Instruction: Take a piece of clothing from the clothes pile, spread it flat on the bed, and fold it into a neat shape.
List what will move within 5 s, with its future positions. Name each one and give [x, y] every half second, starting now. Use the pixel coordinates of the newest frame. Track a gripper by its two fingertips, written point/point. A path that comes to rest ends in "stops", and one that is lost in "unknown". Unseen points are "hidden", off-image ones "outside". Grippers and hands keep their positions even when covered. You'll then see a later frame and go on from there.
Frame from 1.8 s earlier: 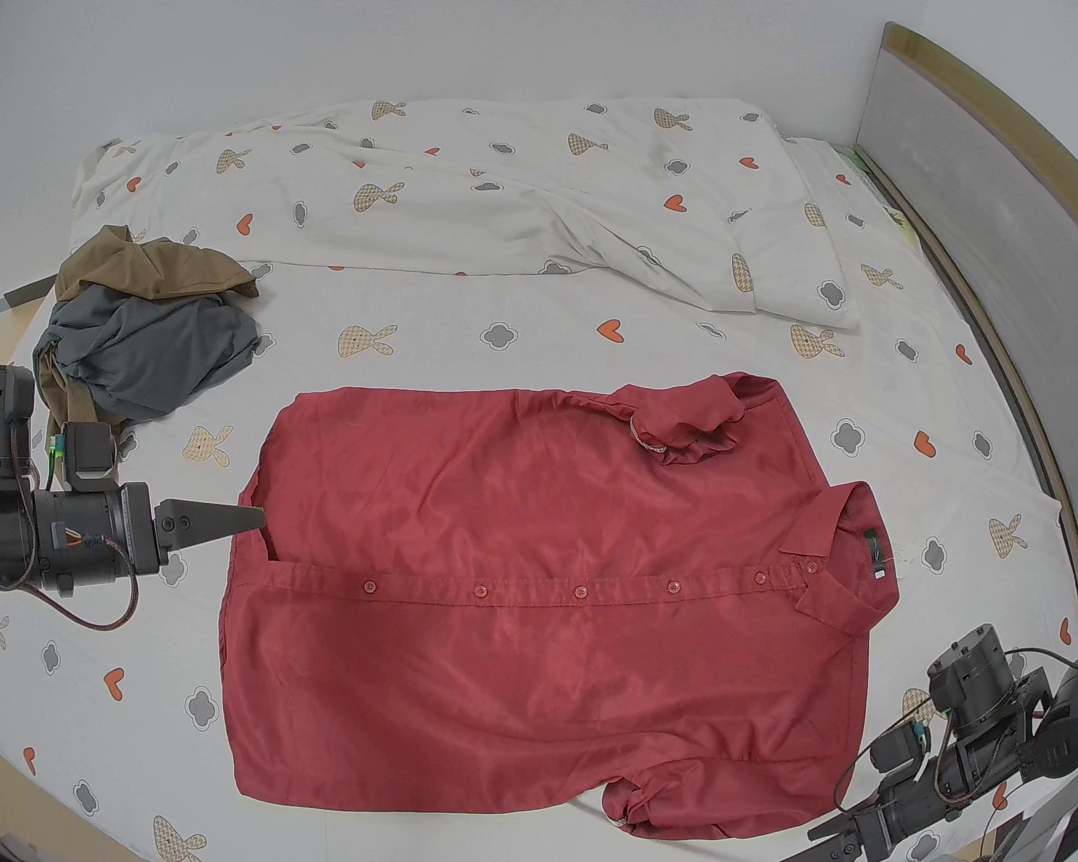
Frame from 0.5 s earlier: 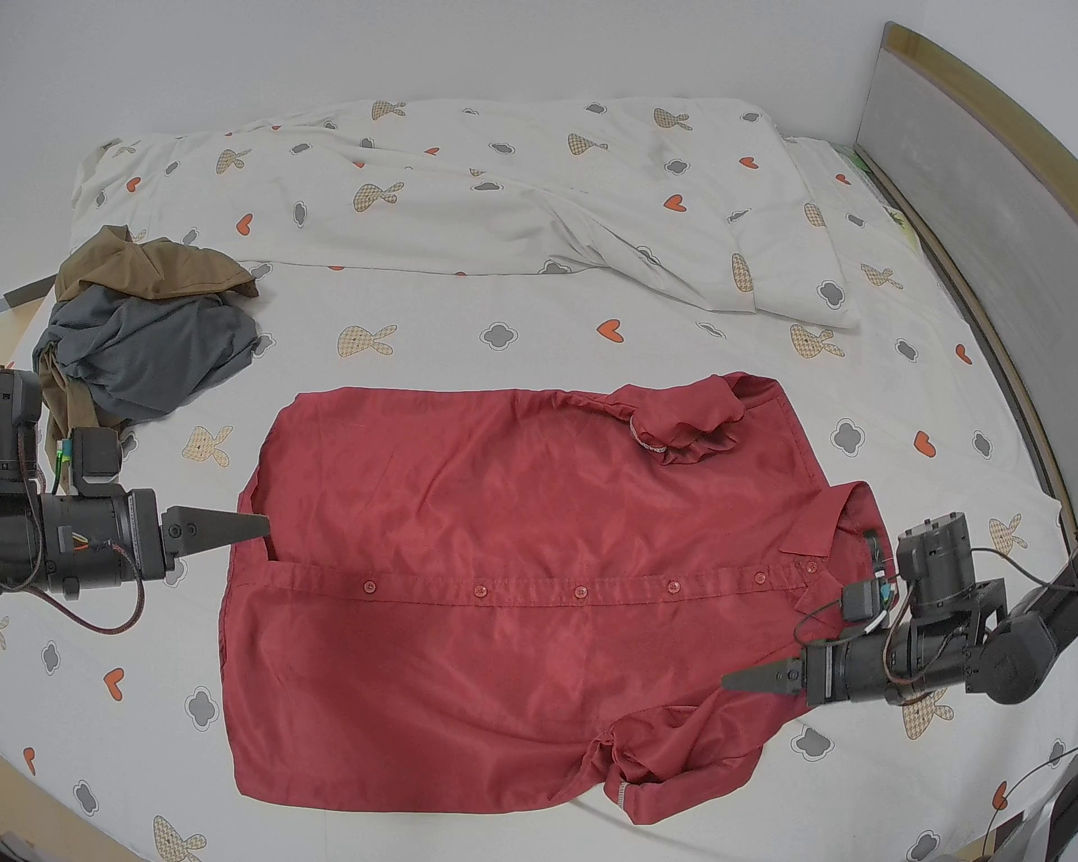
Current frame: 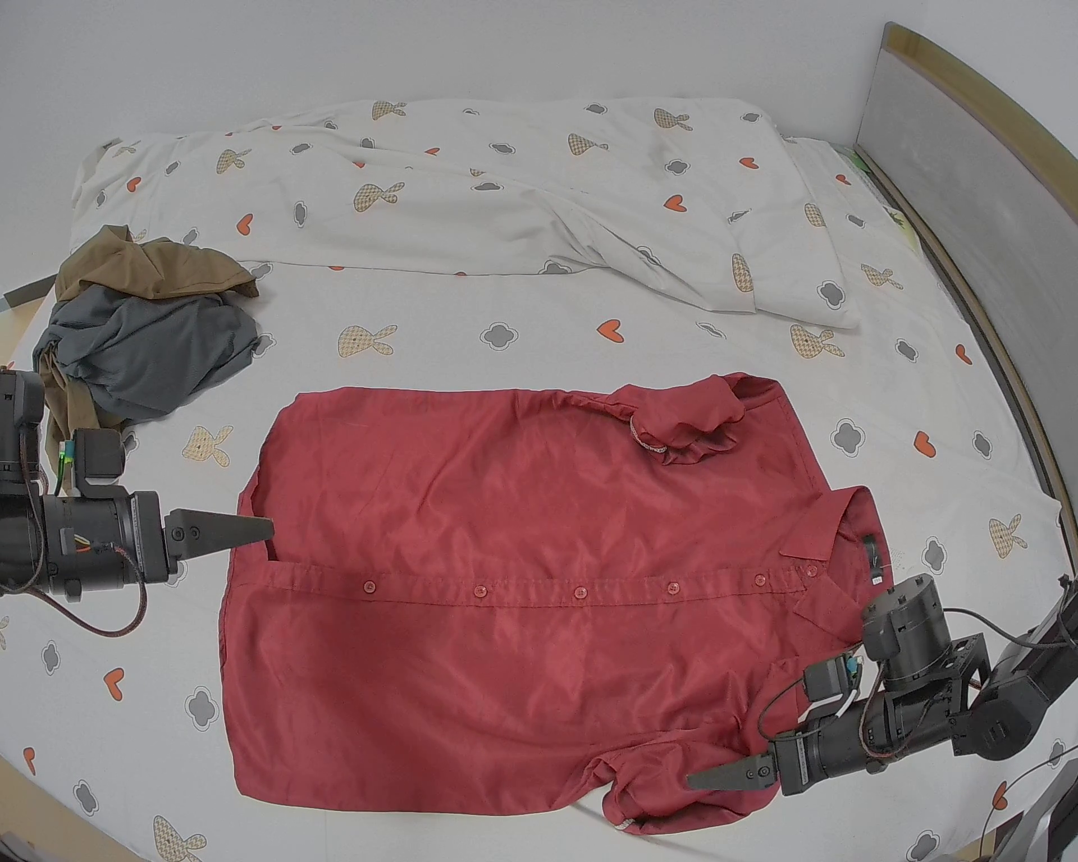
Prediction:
red button-up shirt: [539, 598] [537, 598] [537, 598] [537, 598] [537, 598] [537, 598] [537, 598] [533, 589] [528, 577] [523, 566] [522, 563]
robot's right gripper: [687, 772]/[743, 749] [706, 761]/[761, 743] [747, 568]/[791, 591] [781, 581]/[822, 607] [819, 682]/[855, 678] [728, 836]/[795, 804] [697, 825]/[763, 795] [732, 810]/[736, 808] [755, 725]/[759, 724] [734, 652]/[737, 652] [699, 607]/[761, 618]

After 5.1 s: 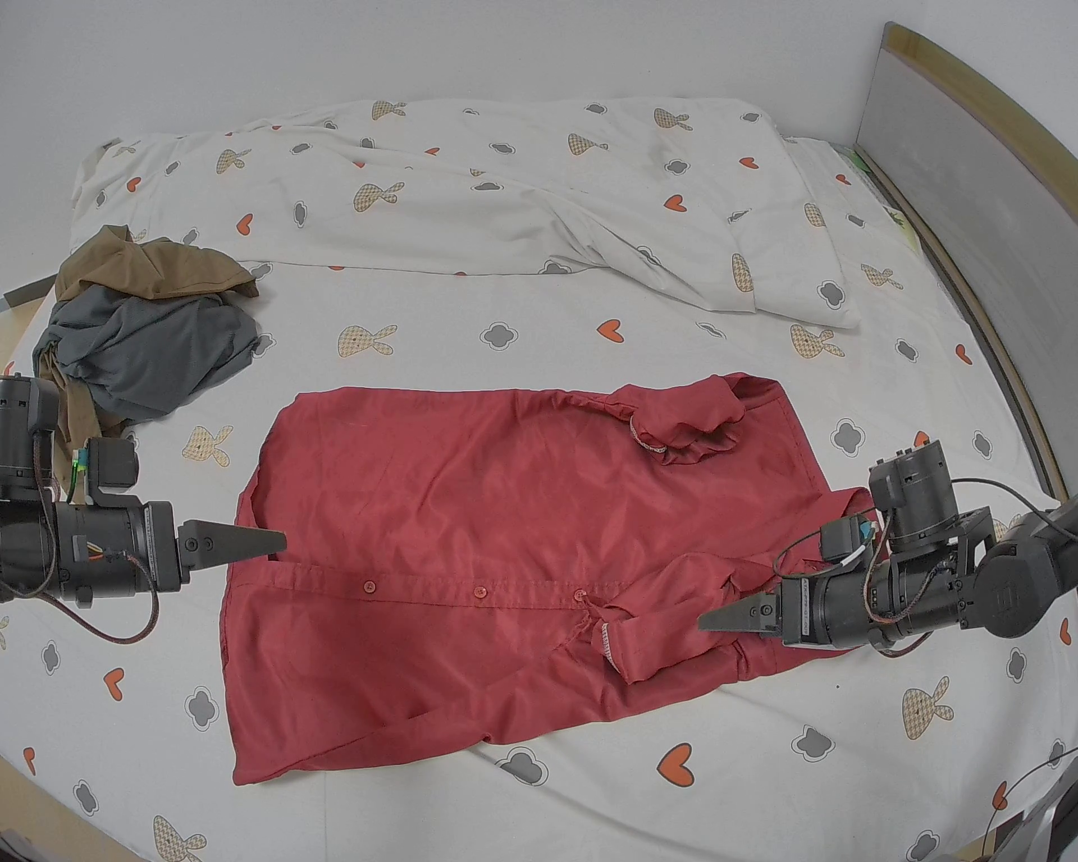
robot's left gripper: [233, 544]/[284, 535] [233, 544]/[284, 535] [233, 545]/[284, 536] [236, 547]/[287, 538] [237, 549]/[288, 540] [237, 550]/[289, 541] [239, 552]/[291, 543] [243, 557]/[295, 547] [246, 559]/[298, 550] [249, 562]/[301, 553] [252, 565]/[304, 556]
robot's right gripper: [700, 613]/[762, 623] [671, 618]/[733, 624] [648, 586]/[707, 593] [668, 467]/[722, 492] [686, 503]/[736, 534] [668, 535]/[720, 563] [647, 509]/[699, 538] [637, 451]/[684, 493] [710, 425]/[750, 471] [722, 512]/[762, 529] [734, 538]/[768, 547]

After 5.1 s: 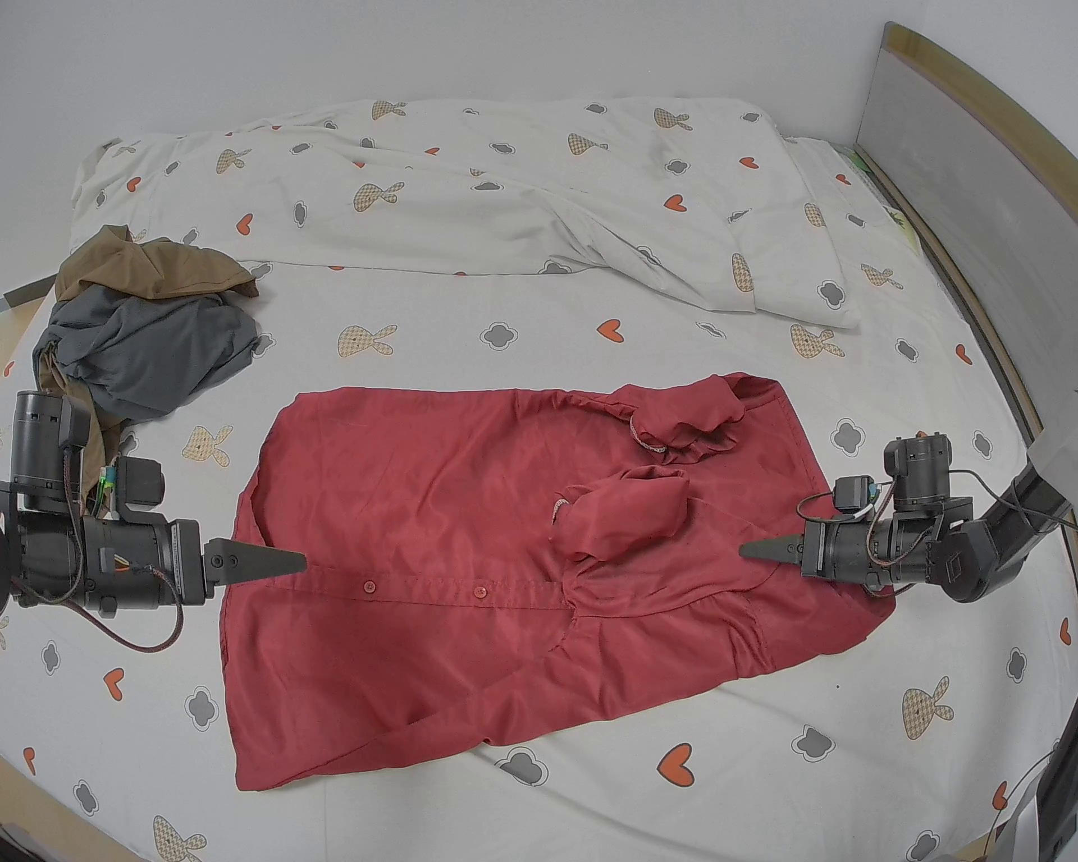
red button-up shirt: [524, 562] [526, 564] [532, 569] [535, 571] [536, 572] stops
robot's left gripper: [252, 565]/[305, 557] [255, 568]/[308, 561] [258, 570]/[311, 564] [257, 570]/[310, 564] [272, 638]/[326, 637] [286, 707]/[341, 711] [284, 722]/[339, 727] [268, 736]/[330, 758] [259, 741]/[324, 772] [256, 721]/[321, 754] [257, 691]/[325, 726]
robot's right gripper: [741, 542]/[762, 547] [774, 567]/[777, 568] [795, 644]/[797, 644] [800, 687]/[805, 686] [792, 665]/[821, 661] [754, 664]/[785, 659] [774, 681]/[790, 678] [807, 702]/[809, 702] [818, 708]/[824, 707] [808, 622]/[855, 598] [710, 640]/[775, 599]

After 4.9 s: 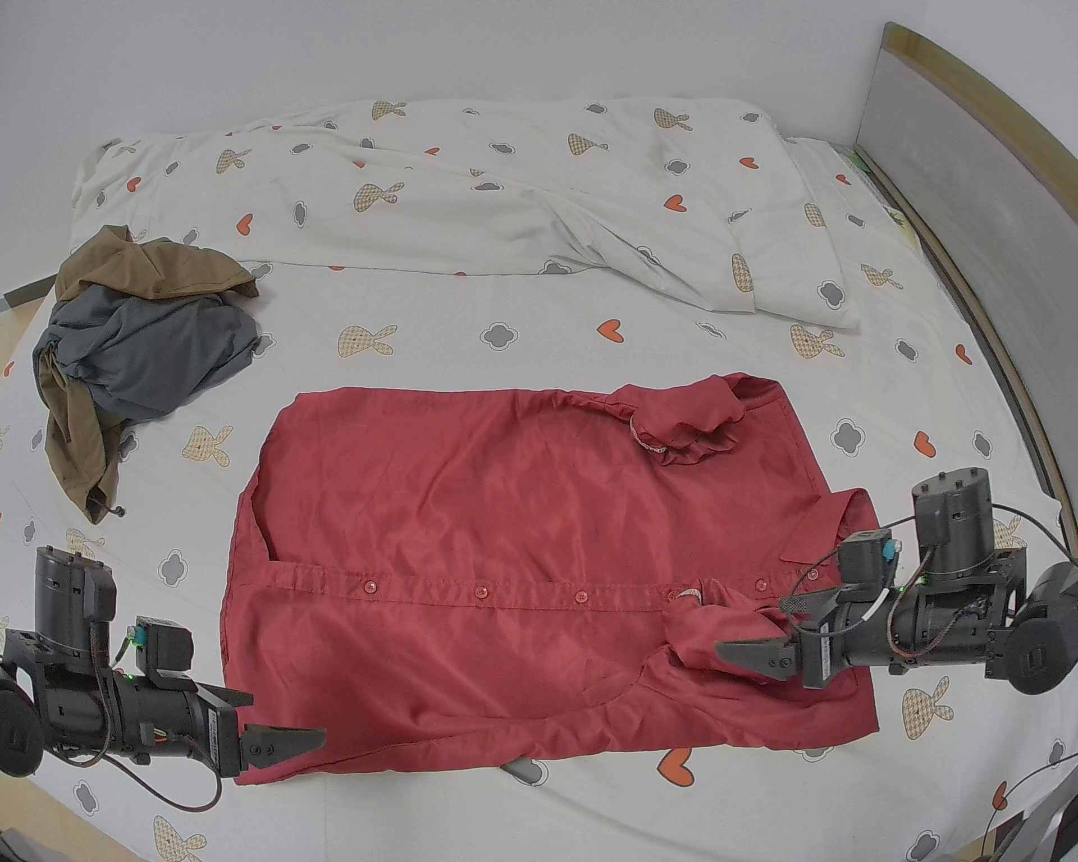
robot's left gripper: [257, 693]/[324, 729] [259, 692]/[327, 727] [259, 694]/[327, 730] [248, 685]/[332, 736] [283, 673]/[366, 742] [285, 699]/[363, 771] [289, 725]/[363, 803] [323, 744]/[365, 782] [307, 766]/[310, 769] [274, 688]/[278, 691] [268, 620]/[271, 624]
robot's right gripper: [720, 636]/[783, 595] [703, 659]/[767, 618] [739, 645]/[743, 642] [798, 590]/[802, 587] [824, 541]/[828, 538] [840, 539]/[844, 537] [841, 537]/[844, 535] [852, 565]/[856, 562] [872, 612]/[875, 609] [861, 611]/[865, 607] [810, 574]/[815, 571]

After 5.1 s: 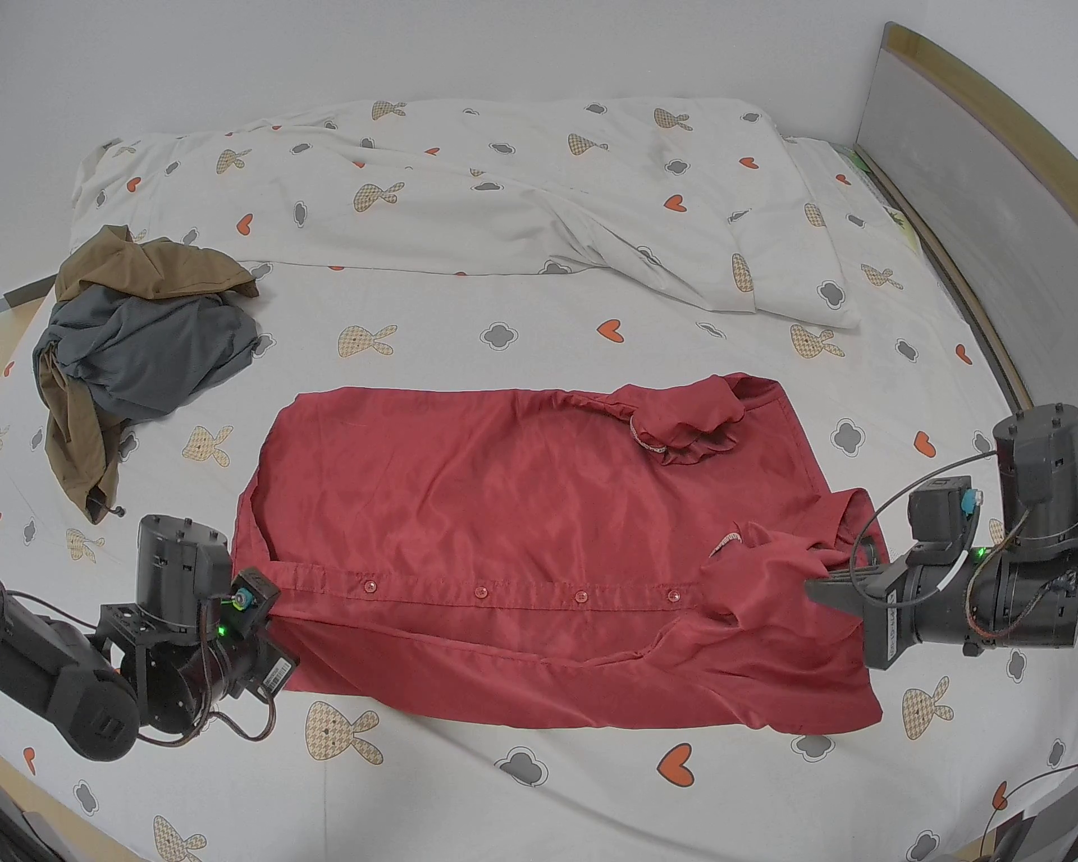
robot's left gripper: [270, 607]/[273, 610] [286, 590]/[290, 593] [286, 571]/[289, 574] [286, 561]/[295, 568] [230, 529]/[303, 581] [229, 556]/[301, 583] [246, 591]/[309, 606] [244, 600]/[302, 612] [257, 602]/[316, 622] [276, 621]/[335, 642] [267, 632]/[326, 655]
robot's right gripper: [812, 575]/[816, 572] [840, 501]/[844, 499] [817, 521]/[821, 520] [795, 509]/[807, 505] [751, 500]/[828, 481] [806, 560]/[864, 547] [838, 564]/[881, 558] [819, 610]/[856, 605] [825, 612]/[863, 613] [820, 620]/[857, 622] [846, 614]/[849, 615]

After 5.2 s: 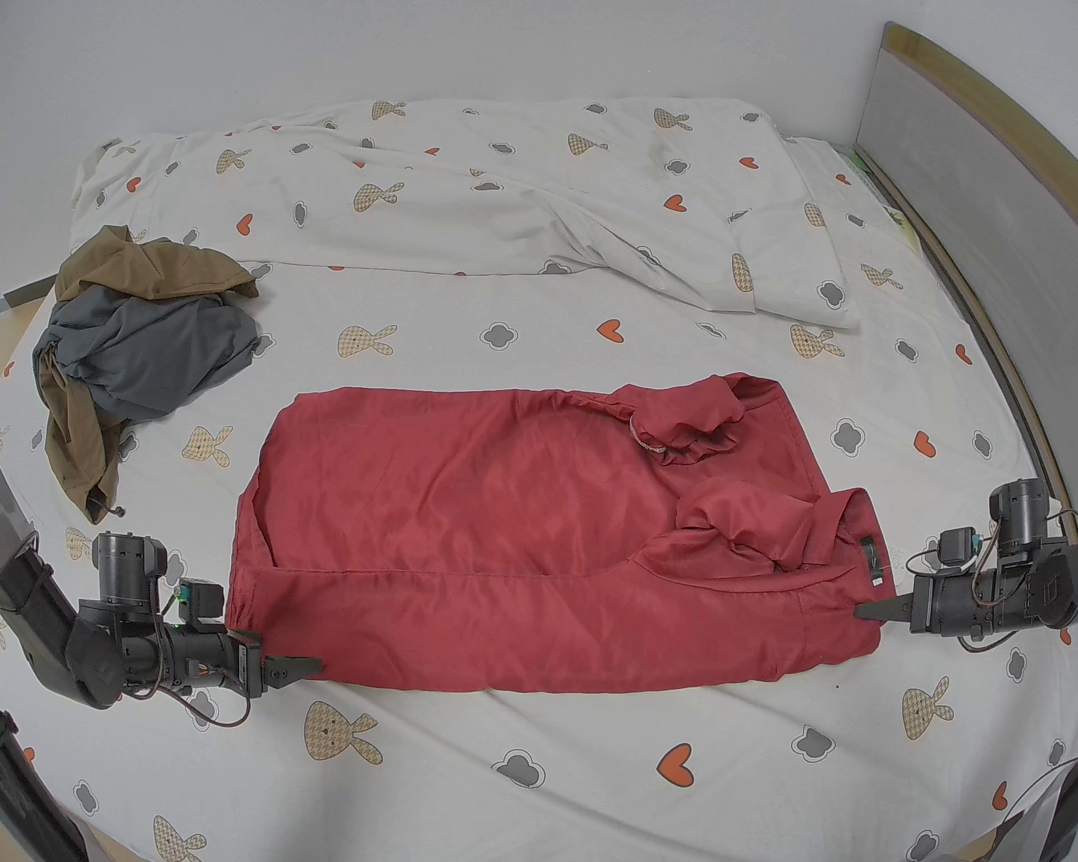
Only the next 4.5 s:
robot's left gripper: [262, 634]/[319, 657] [259, 640]/[316, 664] [248, 621]/[306, 645] [201, 559]/[263, 580] [179, 529]/[240, 548] [179, 529]/[241, 549] [183, 534]/[244, 554] [184, 536]/[246, 556] [187, 540]/[248, 561] [189, 541]/[251, 563]
robot's right gripper: [858, 604]/[860, 605] [861, 601]/[863, 601] [859, 579]/[895, 581] [844, 533]/[895, 518] [743, 478]/[808, 466] [721, 510]/[787, 497] [744, 522]/[762, 518] [745, 538]/[750, 537] [754, 589]/[759, 585] [716, 651]/[784, 601]

